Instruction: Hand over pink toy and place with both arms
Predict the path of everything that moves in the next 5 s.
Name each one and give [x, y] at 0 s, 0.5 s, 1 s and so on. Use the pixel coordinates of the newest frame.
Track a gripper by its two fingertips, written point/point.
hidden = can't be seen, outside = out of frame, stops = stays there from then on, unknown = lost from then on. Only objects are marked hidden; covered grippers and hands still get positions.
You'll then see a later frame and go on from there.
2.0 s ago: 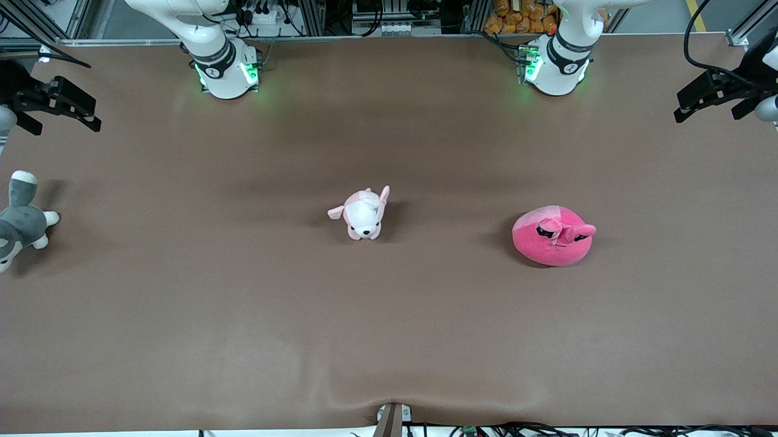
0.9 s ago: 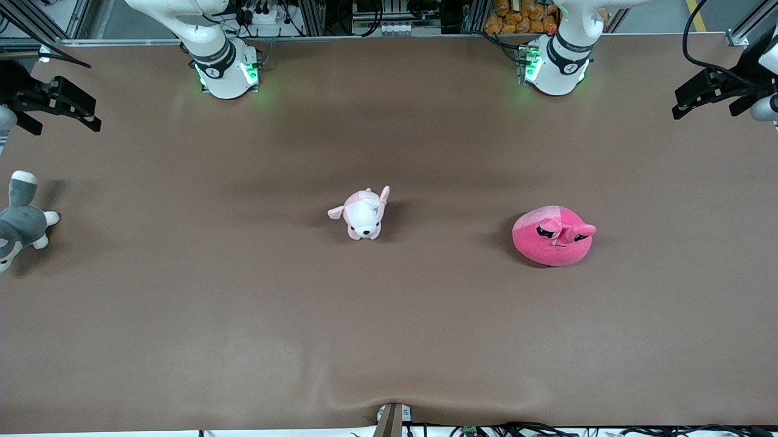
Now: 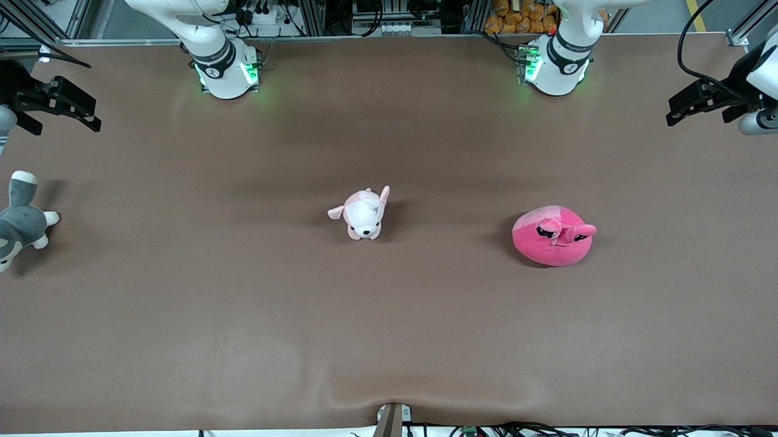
robot's left gripper: [672, 124]/[725, 119] [677, 129]/[731, 123] [688, 144]/[742, 137] [691, 149]/[745, 141] [674, 160]/[721, 145] [656, 166]/[692, 139] [641, 172]/[666, 136] [630, 193]/[640, 152] [614, 208]/[616, 168] [603, 223]/[600, 185] [596, 229]/[591, 194]

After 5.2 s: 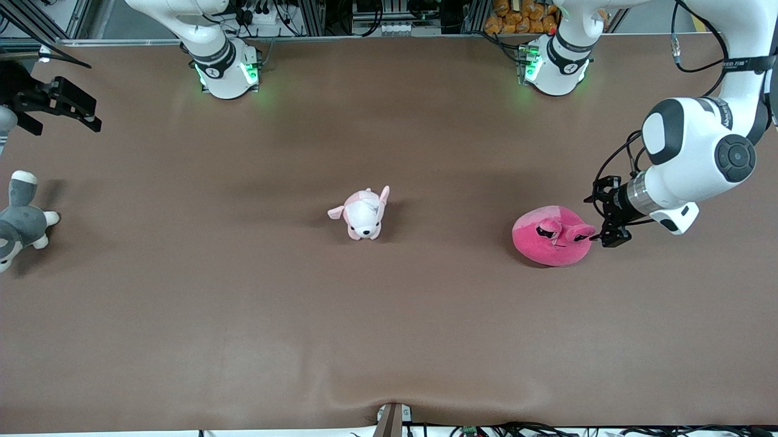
round pink plush toy: [553, 235] [553, 235] [553, 232] [552, 229] [542, 223] [497, 210] [451, 197] [415, 190] [393, 192] [389, 197] [377, 201]
robot's left gripper: [594, 236]/[588, 201] [587, 246]/[580, 211] [582, 241]/[578, 221] [578, 235]/[577, 230] [573, 218]/[572, 213] [544, 206]/[544, 201] [482, 185]/[481, 180] [422, 174]/[420, 169] [397, 172]/[395, 167] stops
robot's right gripper: [43, 130]/[97, 127] [43, 131]/[97, 128] [41, 134]/[95, 131] [47, 144]/[100, 141] [76, 151]/[122, 159] [168, 143]/[194, 172] [260, 153]/[267, 194] [348, 170]/[340, 213] [369, 171]/[361, 206] [365, 190]/[364, 195] [359, 195]/[358, 198]

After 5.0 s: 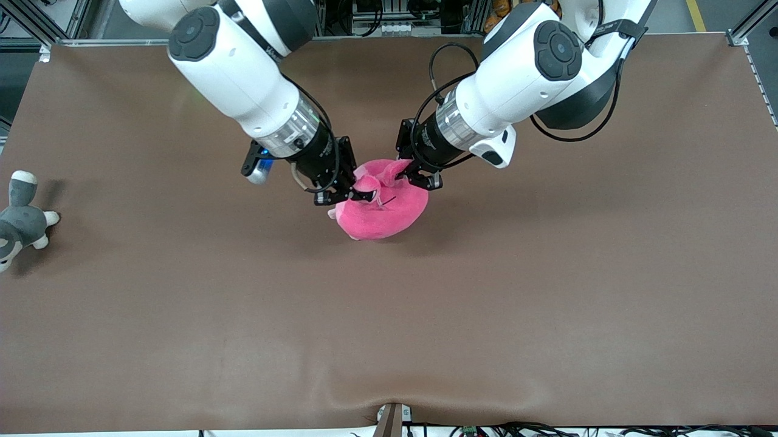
round pink plush toy: [382, 199] [326, 221] [247, 244] [177, 254] [174, 239] [173, 230] [165, 231] stops
robot's left gripper: [395, 174]/[394, 169] [414, 193]/[402, 162] [496, 204]/[490, 160] [538, 215]/[556, 178] [569, 209]/[606, 183] [598, 183]/[644, 167] [639, 146]/[690, 137] [642, 116]/[693, 108] [637, 114]/[687, 108] [648, 113]/[699, 106] [662, 121]/[715, 116]
robot's right gripper: [360, 194]/[359, 197] [302, 215]/[300, 219] [215, 226]/[214, 230] [143, 241]/[142, 244] [141, 225]/[141, 228] [142, 218]/[142, 221] [134, 209]/[135, 225] [93, 209]/[94, 249] [76, 174]/[88, 213] [67, 120]/[105, 138] [51, 117]/[103, 115]

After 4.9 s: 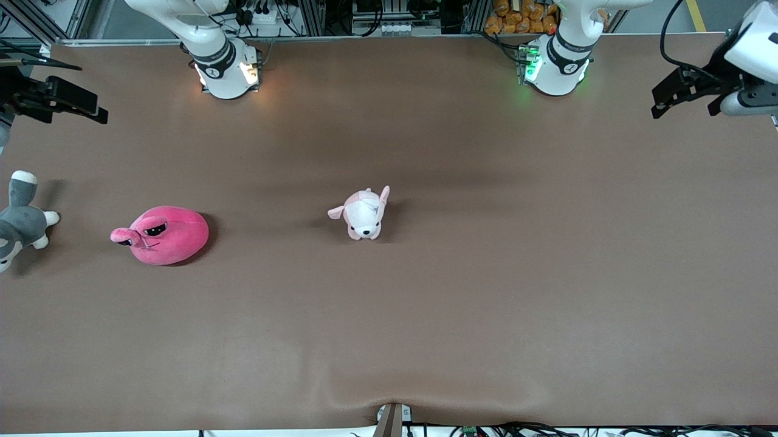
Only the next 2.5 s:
robot's right gripper: [54, 117]/[105, 117] [57, 109]/[110, 101] [23, 103]/[80, 94] stops

